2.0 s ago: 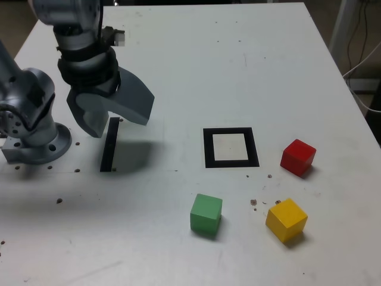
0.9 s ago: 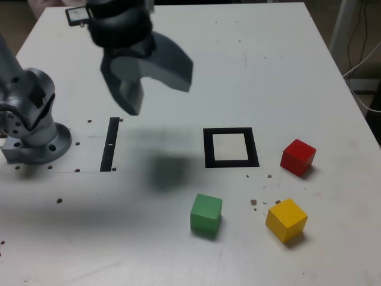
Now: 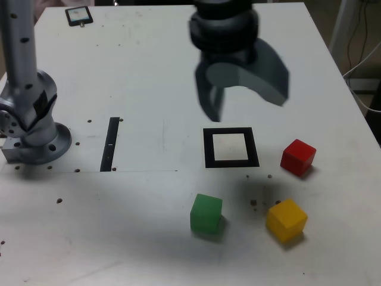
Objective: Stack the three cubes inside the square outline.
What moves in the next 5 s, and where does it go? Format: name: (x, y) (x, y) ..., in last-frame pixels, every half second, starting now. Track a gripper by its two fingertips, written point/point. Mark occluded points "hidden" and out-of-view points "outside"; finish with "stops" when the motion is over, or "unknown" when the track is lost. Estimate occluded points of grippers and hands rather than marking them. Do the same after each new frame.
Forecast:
red cube: (298, 157) (298, 157) (298, 157) (298, 157) (298, 157) (296, 157) (277, 147) (254, 134) (230, 122) (231, 128) (232, 134)
gripper: (286, 116)/(224, 111) (299, 141)/(244, 116) (310, 160)/(263, 133) (318, 174)/(275, 147) (310, 174)/(279, 153) (299, 165)/(283, 154) (299, 164)/(286, 156) (276, 124)/(261, 119) (237, 126)/(222, 124) (232, 132)/(218, 130) (238, 143)/(218, 140)

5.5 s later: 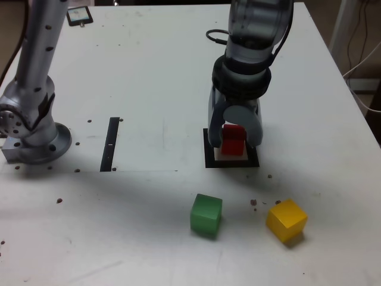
yellow cube: (286, 220) (286, 220) (286, 220) (286, 220) (286, 220) (286, 220) (286, 220) (290, 221) (293, 222) (290, 198) (264, 165)
gripper: (268, 143)/(219, 137) (264, 130)/(208, 125) (260, 141)/(202, 139) (296, 156)/(230, 155) (303, 190)/(240, 188) (313, 212)/(254, 209) (317, 227)/(263, 224) (311, 230)/(271, 228) (289, 229)/(277, 228) (286, 218)/(276, 218) (261, 138)/(251, 137)

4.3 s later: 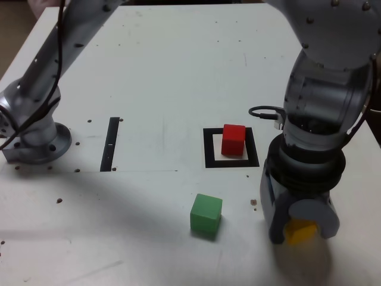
yellow cube: (298, 223) (277, 161) (243, 170) (209, 182) (190, 196) (190, 196) (190, 196) (190, 196) (190, 196) (195, 196) (196, 196)
green cube: (206, 214) (206, 214) (206, 214) (206, 216) (205, 223) (205, 223) (205, 223) (205, 223) (205, 223) (209, 223) (210, 223)
gripper: (291, 229)/(281, 229) (274, 166)/(263, 166) (241, 115)/(231, 114) (232, 111)/(223, 109) (256, 128)/(200, 111) (238, 151)/(177, 143) (231, 163)/(175, 144) (228, 187)/(174, 164) (222, 214)/(171, 188) (235, 211)/(183, 187) (236, 203)/(185, 182)

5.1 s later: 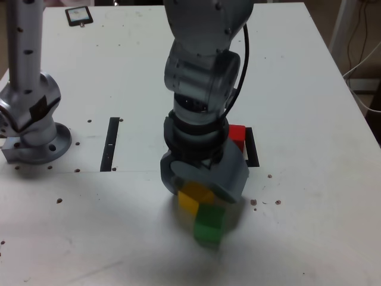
yellow cube: (196, 196) (196, 196) (195, 196) (191, 192) (205, 156) (218, 120) (228, 110) (233, 118) (234, 122) stops
gripper: (235, 203)/(185, 183) (226, 208)/(180, 189) (216, 208)/(184, 194) (205, 201)/(186, 193) (199, 178)/(187, 173) (224, 119)/(212, 117) (230, 116)/(219, 114) (237, 124)/(222, 121) (243, 131)/(223, 127) (269, 135)/(218, 123) (266, 122)/(210, 110)

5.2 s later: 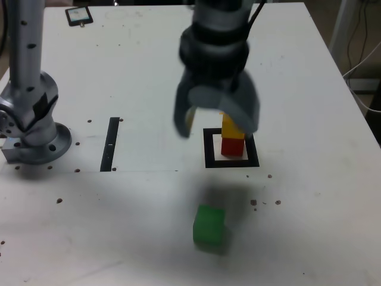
green cube: (209, 225) (209, 225) (209, 225) (209, 225) (208, 225) (206, 219) (201, 172) (201, 114) (206, 76) (219, 85) (232, 94)
gripper: (248, 142)/(189, 128) (235, 184)/(171, 180) (239, 218)/(179, 211) (228, 227)/(186, 221) (218, 225)/(193, 222) (204, 222)/(199, 221) (198, 186)/(193, 185) (191, 75)/(187, 75) (202, 77)/(199, 77) (221, 90)/(218, 90) (236, 94)/(227, 94)

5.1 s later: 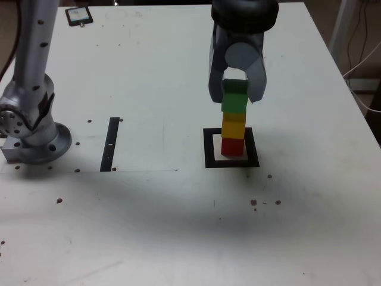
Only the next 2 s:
green cube: (235, 96) (236, 101) (238, 105) stops
gripper: (237, 97)/(225, 96) (253, 105)/(226, 102) (279, 108)/(223, 103) (263, 69)/(203, 70) (209, 66)/(150, 70)

